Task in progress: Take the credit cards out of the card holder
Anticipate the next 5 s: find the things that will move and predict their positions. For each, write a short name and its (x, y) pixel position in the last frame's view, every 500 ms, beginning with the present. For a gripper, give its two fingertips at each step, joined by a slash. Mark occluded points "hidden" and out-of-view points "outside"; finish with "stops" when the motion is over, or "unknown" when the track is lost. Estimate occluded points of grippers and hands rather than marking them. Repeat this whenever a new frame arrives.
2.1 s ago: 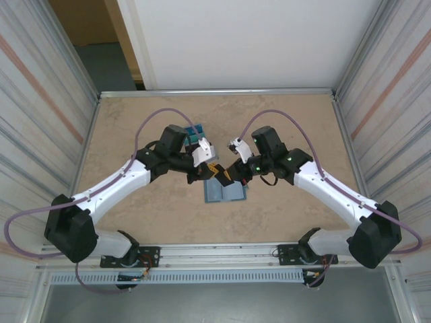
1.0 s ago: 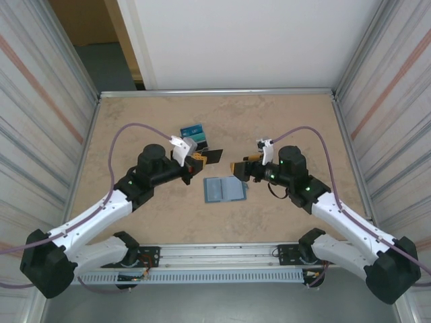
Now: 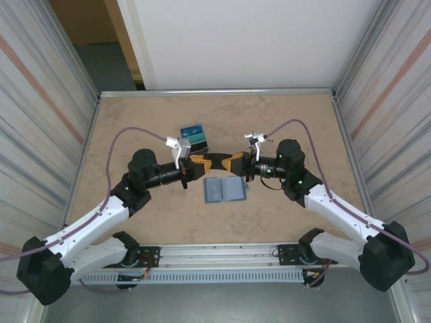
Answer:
black credit card: (218, 161) (222, 162) (222, 170) (221, 171) (219, 164) (204, 145) (199, 141) (198, 143) (197, 146) stops
robot's left gripper: (210, 161)/(211, 162) (197, 141)/(211, 161) (211, 147)/(218, 167) (222, 162)/(222, 169) (221, 163)/(221, 164) (201, 138)/(201, 139) (203, 136)/(203, 136) (199, 138)/(199, 138) (197, 137)/(199, 143) (197, 131)/(202, 144) (164, 128)/(186, 143)
robot's right gripper: (223, 161)/(223, 161) (227, 163)/(227, 163) (229, 170)/(229, 170) (226, 171)/(226, 171) (225, 171)/(232, 163) (231, 158)/(250, 151) (235, 155)/(256, 151) (235, 155)/(256, 151) (234, 155)/(255, 152) (233, 156)/(254, 155) (216, 176)/(229, 173)

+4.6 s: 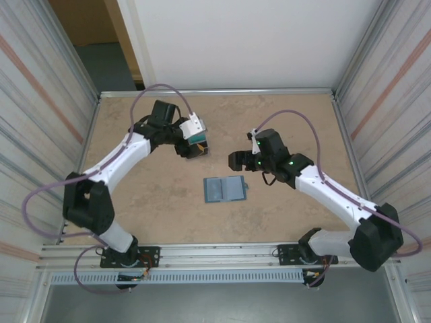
blue card holder: (225, 189) (225, 189) (225, 189) (225, 189) (223, 191) (221, 192) (219, 194) stops
robot's left gripper: (195, 129)/(202, 147) (153, 131)/(178, 141) (131, 147)/(157, 144) (133, 149)/(158, 145) (134, 151)/(159, 147) (136, 150)/(161, 147) (146, 148)/(173, 149) (150, 146)/(177, 149) (160, 158)/(185, 164) (172, 180)/(195, 188) (173, 189)/(196, 196)
robot's right gripper: (231, 159)/(251, 157) (215, 181)/(226, 178) (207, 191)/(215, 188) (207, 193)/(218, 189) (208, 194)/(219, 190) (214, 191)/(219, 189) (209, 196)/(210, 195) (219, 191)/(225, 189) (230, 186)/(237, 185) (227, 178)/(233, 178) (212, 191)/(217, 192)

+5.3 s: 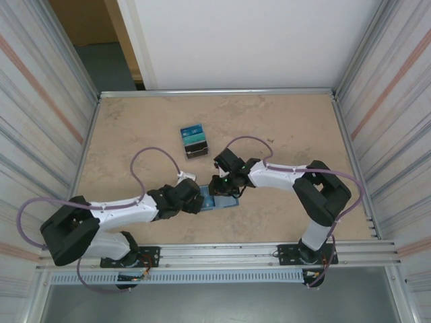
blue credit card: (207, 197) (207, 197) (208, 196) (208, 196) (207, 196) (207, 196) (208, 195) (215, 193) (216, 192) (217, 191) (219, 189)
robot's left gripper: (177, 190)/(199, 198) (178, 191)/(200, 198) (178, 191)/(200, 198) (178, 191)/(200, 198) (178, 191)/(200, 199) (178, 191)/(200, 199) (178, 190)/(200, 199) (179, 190)/(201, 199) (185, 182)/(206, 191) (189, 181)/(210, 192) (190, 180)/(210, 191)
robot's right gripper: (211, 193)/(215, 193) (212, 192)/(215, 193) (213, 194)/(215, 195) (212, 194)/(214, 195) (212, 194)/(214, 194) (211, 193)/(212, 194) (213, 194)/(213, 194) (222, 191)/(222, 191) (222, 190)/(222, 190) (222, 189)/(222, 189) (224, 186)/(226, 187)

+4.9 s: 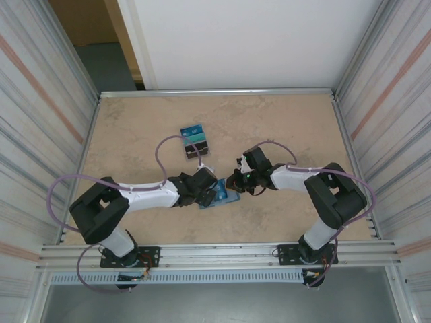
blue credit card: (220, 189) (216, 190) (221, 188) (232, 179) (229, 167) (221, 158) (213, 153) (205, 146) (200, 136) (195, 128) (192, 129)
robot's left gripper: (189, 180)/(210, 192) (190, 180)/(211, 191) (190, 180)/(210, 191) (185, 176)/(206, 186) (179, 154)/(202, 156) (198, 151)/(212, 153) (211, 153)/(215, 155) (206, 148)/(207, 148) (196, 128)/(196, 128) (194, 126)/(194, 126) (192, 125)/(193, 126)
robot's right gripper: (226, 187)/(226, 187) (220, 186)/(220, 186) (225, 185)/(225, 185) (236, 177)/(236, 177) (235, 165)/(235, 165) (223, 153)/(223, 153) (217, 152)/(217, 152) (217, 153)/(221, 153) (219, 160)/(236, 161) (226, 159)/(247, 161) (231, 155)/(252, 157)

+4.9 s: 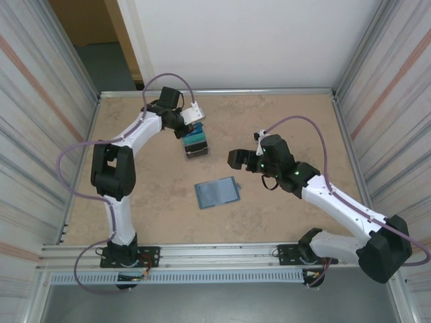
blue card holder: (218, 192) (218, 192) (218, 192) (218, 192) (218, 192) (218, 192) (218, 191) (219, 190) (220, 189) (222, 187) (224, 186)
robot's left gripper: (192, 125)/(193, 126) (191, 126)/(191, 127) (189, 124)/(191, 129) (169, 119)/(182, 131) (148, 138)/(169, 141) (148, 144)/(169, 144) (149, 145)/(170, 145) (150, 144)/(172, 145) (159, 147)/(184, 152) (174, 158)/(197, 167) (190, 170)/(210, 182)
robot's right gripper: (231, 155)/(251, 157) (233, 155)/(253, 158) (228, 163)/(250, 164) (211, 184)/(224, 179) (203, 196)/(211, 191) (201, 201)/(211, 195) (202, 201)/(210, 196) (206, 197)/(209, 196) (215, 191)/(215, 191) (221, 186)/(221, 186) (222, 182)/(223, 182)

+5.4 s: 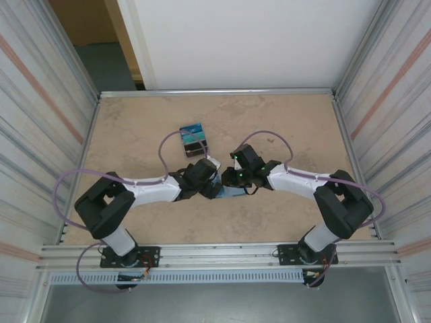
robot's left gripper: (199, 171)/(218, 183) (208, 164)/(227, 177) (199, 163)/(220, 174) (187, 170)/(208, 180) stops
robot's right gripper: (223, 181)/(226, 181) (237, 174)/(243, 174) (241, 176)/(248, 178) (222, 181)/(225, 181) (221, 185)/(224, 185) (222, 185)/(224, 186) (221, 184)/(224, 185) (221, 186)/(223, 187) (220, 186)/(221, 186) (223, 185)/(223, 185) (230, 183)/(230, 183)

